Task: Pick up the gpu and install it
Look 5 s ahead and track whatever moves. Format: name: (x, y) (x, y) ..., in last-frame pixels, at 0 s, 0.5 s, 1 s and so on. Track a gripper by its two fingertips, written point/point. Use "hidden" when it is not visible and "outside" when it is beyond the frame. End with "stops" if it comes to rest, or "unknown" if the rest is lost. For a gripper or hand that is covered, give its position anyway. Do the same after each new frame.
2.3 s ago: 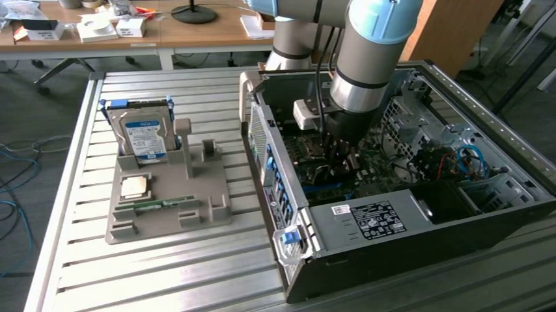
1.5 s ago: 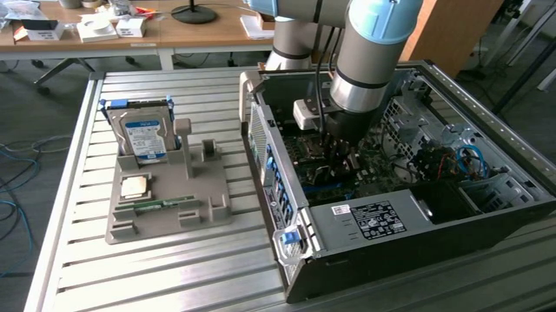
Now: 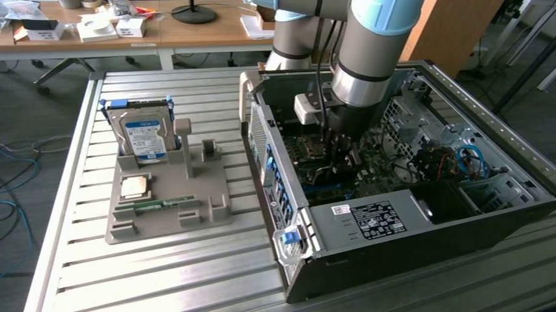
gripper: (327, 162)/(332, 172) (328, 158)/(333, 168) (330, 153)/(335, 163) (332, 149)/(337, 159) (333, 145)/(338, 155) (334, 143)/(339, 153) (335, 140)/(340, 150) stops

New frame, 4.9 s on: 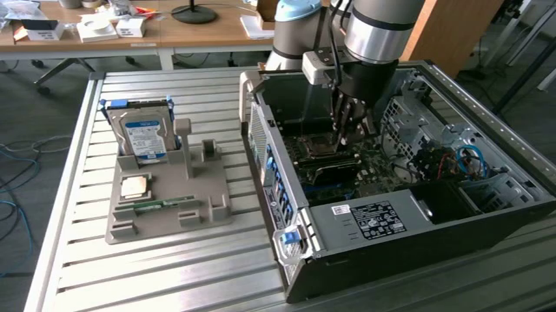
gripper: (336, 141)/(340, 147) (338, 144)/(338, 144) (338, 144)/(338, 144) (338, 144)/(338, 144) (338, 144)/(338, 144) (336, 148)/(336, 149) (335, 151)/(335, 151) (335, 151)/(335, 151) (333, 152)/(333, 152) stops

